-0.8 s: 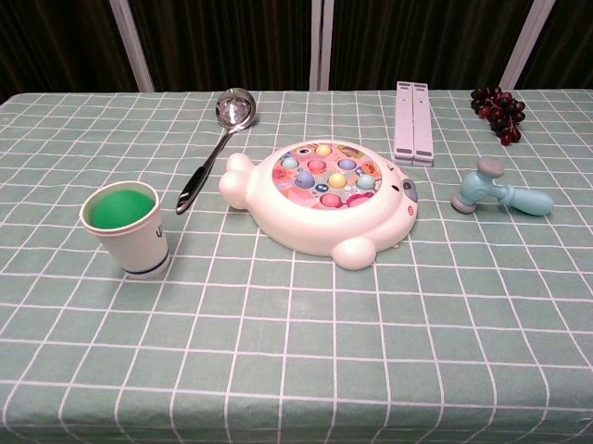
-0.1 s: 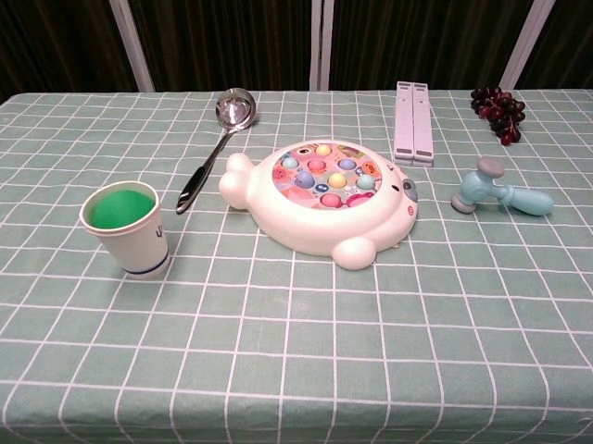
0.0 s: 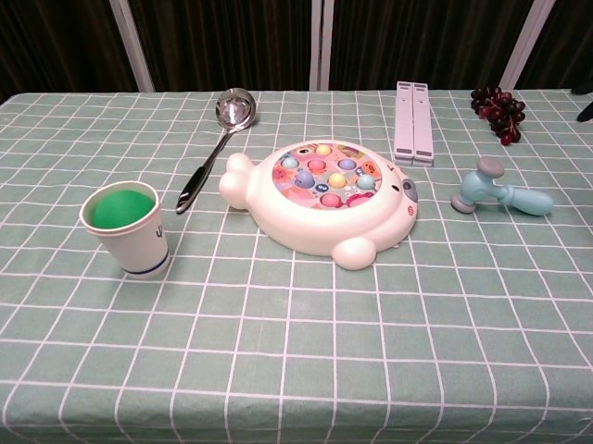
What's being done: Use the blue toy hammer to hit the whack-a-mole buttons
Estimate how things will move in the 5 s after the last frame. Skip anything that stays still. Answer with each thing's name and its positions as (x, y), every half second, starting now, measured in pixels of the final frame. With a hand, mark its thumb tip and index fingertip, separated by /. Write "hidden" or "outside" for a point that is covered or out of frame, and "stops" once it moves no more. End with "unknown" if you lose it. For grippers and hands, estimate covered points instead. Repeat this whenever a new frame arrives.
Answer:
blue toy hammer: (499, 191) (499, 191) (499, 191) (499, 191) (500, 190) (499, 187) (487, 171) (456, 142) (404, 131) (391, 138) (380, 124)
right robot hand: (577, 119)/(571, 92) (524, 177)/(511, 141) (498, 202)/(493, 174) (493, 203)/(496, 184) (493, 200)/(496, 183) (492, 194)/(495, 180) (479, 179)/(482, 165) (446, 151)/(446, 136) (393, 140)/(388, 126) (381, 147)/(379, 131) (371, 134)/(370, 118)

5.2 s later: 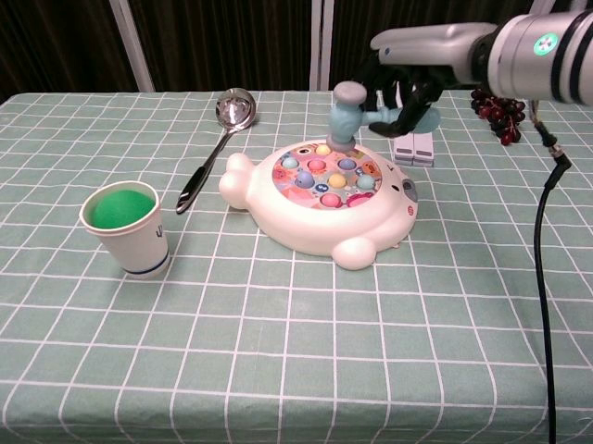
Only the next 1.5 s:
blue toy hammer: (378, 117) (507, 132) (502, 174) (496, 175)
right robot hand: (369, 127)/(368, 111) (497, 142)/(498, 126) (507, 172)/(496, 155) (539, 155)/(503, 92)

